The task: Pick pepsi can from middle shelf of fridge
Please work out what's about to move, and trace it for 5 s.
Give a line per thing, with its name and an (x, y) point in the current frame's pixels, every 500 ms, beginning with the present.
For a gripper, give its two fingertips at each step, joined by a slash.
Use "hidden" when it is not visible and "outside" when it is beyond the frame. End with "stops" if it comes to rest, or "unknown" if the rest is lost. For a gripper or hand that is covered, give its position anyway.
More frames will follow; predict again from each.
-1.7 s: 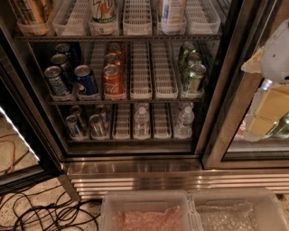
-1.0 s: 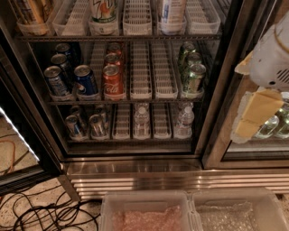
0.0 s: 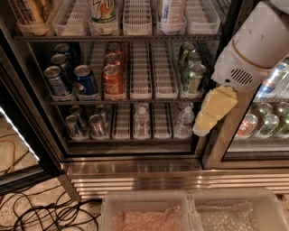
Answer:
robot gripper with yellow fingers: (198, 133)/(215, 79) (171, 139)/(192, 90) (144, 145)/(169, 102) (137, 149)/(161, 107) (119, 161)/(142, 123) (115, 157)/(138, 121) (112, 153)/(134, 119) (99, 130)/(123, 103) (94, 123)/(119, 99) (85, 122)/(112, 99) (75, 121)/(105, 100)

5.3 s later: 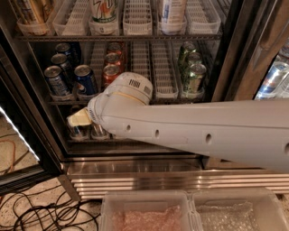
robot gripper with yellow fingers: (69, 121)/(100, 101) (64, 118)/(95, 99) (59, 116)/(91, 98) (56, 110)/(88, 93) (52, 105)/(84, 88) (54, 103)/(86, 88) (60, 99)/(90, 88) (63, 95)/(93, 86) (68, 92)/(96, 84) (71, 88)/(97, 83) (72, 86)/(97, 81)

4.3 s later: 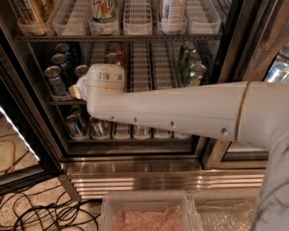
blue Pepsi can: (86, 82) (86, 81) (86, 81) (86, 80) (86, 81) (80, 77) (70, 78) (74, 87) (76, 93) (78, 103) (82, 120)
robot gripper with yellow fingers: (70, 89)/(98, 83) (71, 87)/(97, 82) (72, 84)/(96, 80) (73, 82)/(96, 79) (75, 83)/(96, 79) (67, 80)/(90, 75) (58, 81)/(81, 75) (61, 89)/(85, 82) (62, 95)/(87, 87) (63, 102)/(89, 95) (67, 117)/(94, 109)

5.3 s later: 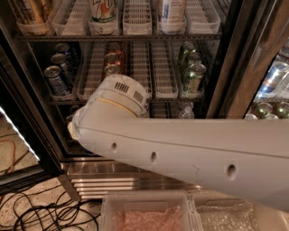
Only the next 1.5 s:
blue Pepsi can: (84, 131) (90, 145) (100, 148) (126, 168)
robot gripper with yellow fingers: (70, 127)/(97, 119) (73, 137)/(101, 130) (85, 138)/(113, 134) (114, 155)/(139, 157)

